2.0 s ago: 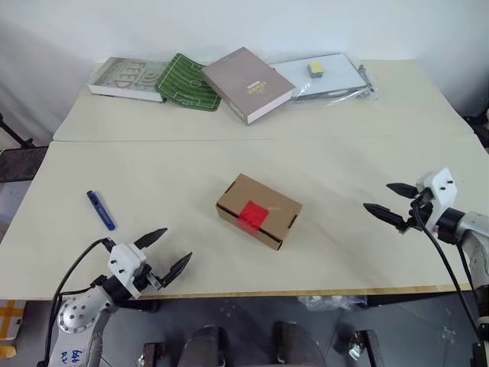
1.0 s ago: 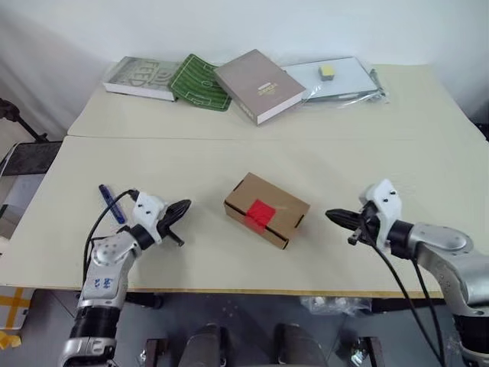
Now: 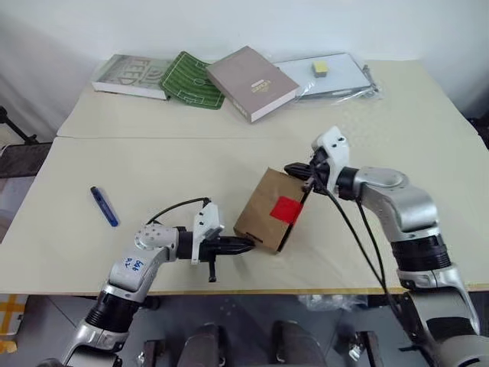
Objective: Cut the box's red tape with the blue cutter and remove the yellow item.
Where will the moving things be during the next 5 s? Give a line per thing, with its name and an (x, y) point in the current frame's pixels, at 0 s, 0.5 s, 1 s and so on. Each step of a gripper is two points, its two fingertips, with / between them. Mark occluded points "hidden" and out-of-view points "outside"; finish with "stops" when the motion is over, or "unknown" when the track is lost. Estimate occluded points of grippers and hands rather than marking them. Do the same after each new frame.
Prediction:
cardboard box with red tape: (271, 210) (280, 217) (287, 225) stops
blue cutter: (105, 206) (105, 206) (105, 206) (105, 206) (105, 206) (105, 206) hidden hidden hidden (115, 202) (144, 202)
left gripper: (254, 243)/(254, 246) (258, 234)/(258, 237) (266, 233)/(266, 236) (235, 229)/(235, 232) (197, 180)/(211, 185) (138, 181)/(174, 183) (95, 209)/(133, 199) (93, 211)/(128, 202) (94, 212)/(121, 205) (114, 211)/(121, 210) (140, 213)/(145, 214)
right gripper: (285, 167)/(284, 170) (295, 185)/(294, 188) (300, 198)/(300, 201) (348, 190)/(348, 193) (354, 206)/(348, 219) (332, 164)/(321, 194) (307, 156)/(301, 188) (301, 158)/(296, 189) (300, 158)/(296, 190) (299, 157)/(295, 189) (295, 152)/(291, 186)

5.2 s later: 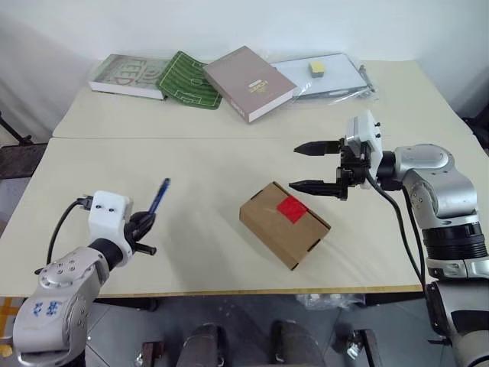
cardboard box with red tape: (287, 225) (287, 225) (287, 225) (285, 225) (280, 224) (278, 224) stops
blue cutter: (155, 203) (178, 234) (183, 256) (182, 257) (182, 257) (183, 256) (185, 255) (185, 255) (185, 249) (190, 223) (194, 197)
left gripper: (150, 213)/(154, 216) (168, 240)/(171, 245) (169, 260)/(171, 266) (170, 260)/(172, 266) (170, 260)/(172, 266) (172, 259)/(174, 265) (173, 258)/(176, 264) (173, 257)/(176, 263) (175, 251)/(177, 257) (181, 224)/(185, 230) (187, 196)/(193, 202)
right gripper: (293, 151)/(289, 184) (251, 188)/(251, 213) (203, 233)/(208, 245) (193, 240)/(197, 251) (185, 246)/(190, 257) (193, 241)/(198, 251) (197, 240)/(201, 249) (186, 246)/(191, 255) (185, 237)/(189, 243) (189, 213)/(192, 219) (193, 189)/(196, 195)

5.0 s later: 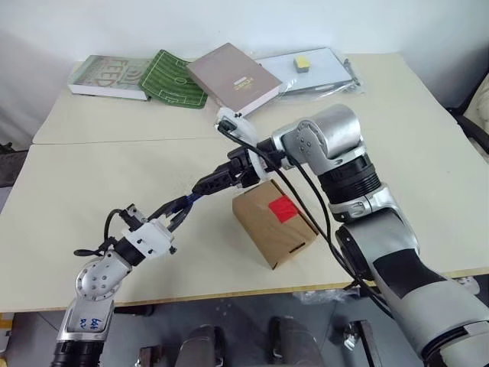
cardboard box with red tape: (275, 223) (275, 223) (275, 223) (278, 223) (282, 223) (286, 224) (289, 227) (290, 227) (288, 227) (282, 226) (273, 225)
blue cutter: (194, 197) (193, 194) (202, 179) (237, 172) (277, 167) (312, 167) (324, 182) (329, 172) (327, 187) (311, 189) (289, 186)
left gripper: (187, 196)/(193, 202) (186, 191)/(192, 198) (163, 189)/(182, 204) (190, 192)/(205, 204) (231, 197)/(238, 204) (265, 202)/(265, 205) (267, 209)/(267, 212) (267, 211)/(267, 214) (265, 212)/(265, 215) (261, 214)/(260, 217) (258, 212)/(257, 215)
right gripper: (193, 189)/(196, 195) (189, 190)/(192, 196) (202, 176)/(205, 182) (237, 169)/(238, 175) (277, 165)/(277, 171) (311, 165)/(309, 172) (320, 180)/(318, 187) (327, 171)/(325, 178) (322, 186)/(321, 192) (300, 187)/(299, 193) (274, 186)/(273, 190)

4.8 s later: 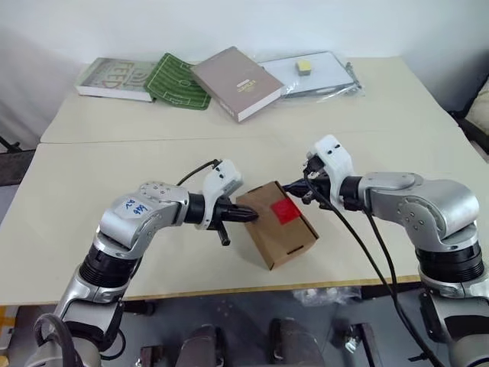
blue cutter: (299, 187) (274, 186) (291, 160) (293, 137) (288, 166) (291, 166) (294, 163) (294, 164) (296, 167) (299, 168) (306, 173)
left gripper: (258, 215)/(258, 218) (257, 207)/(256, 210) (252, 203)/(252, 206) (252, 196)/(252, 198) (267, 174)/(267, 177) (262, 182)/(262, 185) (257, 192)/(257, 194) (257, 203)/(256, 206) (244, 254)/(244, 257) (244, 224)/(244, 227) (248, 199)/(248, 202)
right gripper: (284, 185)/(283, 190) (259, 187)/(258, 192) (287, 155)/(286, 161) (295, 130)/(293, 138) (290, 161)/(287, 170) (292, 163)/(289, 171) (296, 160)/(293, 169) (296, 162)/(293, 170) (298, 165)/(295, 173) (301, 167)/(298, 174) (308, 171)/(305, 178)

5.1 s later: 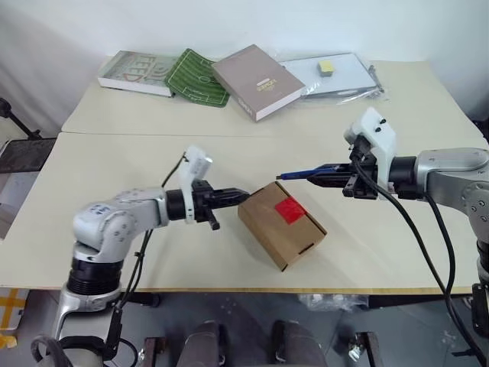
blue cutter: (307, 174) (308, 177) (308, 177) (310, 181) (313, 187) (314, 189) (316, 191) (315, 192) (319, 195) (334, 211) (345, 215)
left gripper: (249, 193)/(249, 196) (264, 198)/(264, 201) (265, 199)/(265, 202) (265, 199)/(265, 202) (266, 199)/(266, 202) (271, 202)/(271, 205) (277, 205)/(277, 208) (276, 206)/(275, 209) (278, 206)/(277, 209) (279, 207)/(279, 210) (279, 199)/(279, 202)
right gripper: (309, 171)/(306, 179) (308, 175)/(306, 182) (308, 176)/(306, 183) (310, 180)/(307, 187) (313, 185)/(310, 193) (314, 187)/(311, 194) (316, 189)/(313, 196) (316, 190)/(313, 197) (318, 193)/(316, 201) (333, 209)/(330, 217) (345, 214)/(342, 222)

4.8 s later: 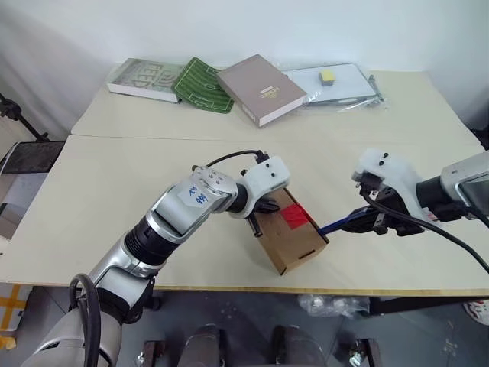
cardboard box with red tape: (288, 230) (286, 228) (283, 225) (282, 224) (286, 224) (283, 222) (280, 220) (280, 220) (280, 220) (282, 220) (285, 220)
blue cutter: (344, 222) (346, 205) (348, 187) (347, 183) hidden hidden hidden (353, 190) hidden hidden hidden
left gripper: (280, 207)/(279, 210) (279, 187)/(278, 190) (278, 166)/(278, 169) (251, 185)/(251, 188) (247, 215)/(247, 219) (252, 214)/(252, 217) (246, 212)/(246, 215) (257, 202)/(257, 206) (265, 198)/(265, 201) stops
right gripper: (343, 220)/(340, 229) (348, 205)/(344, 212) (352, 190)/(348, 196) (364, 176)/(346, 189) (332, 189)/(321, 198) (303, 202)/(302, 207) (304, 200)/(304, 204) (318, 181)/(300, 196) (316, 177)/(295, 193) (319, 185)/(299, 202) (324, 195)/(305, 215)

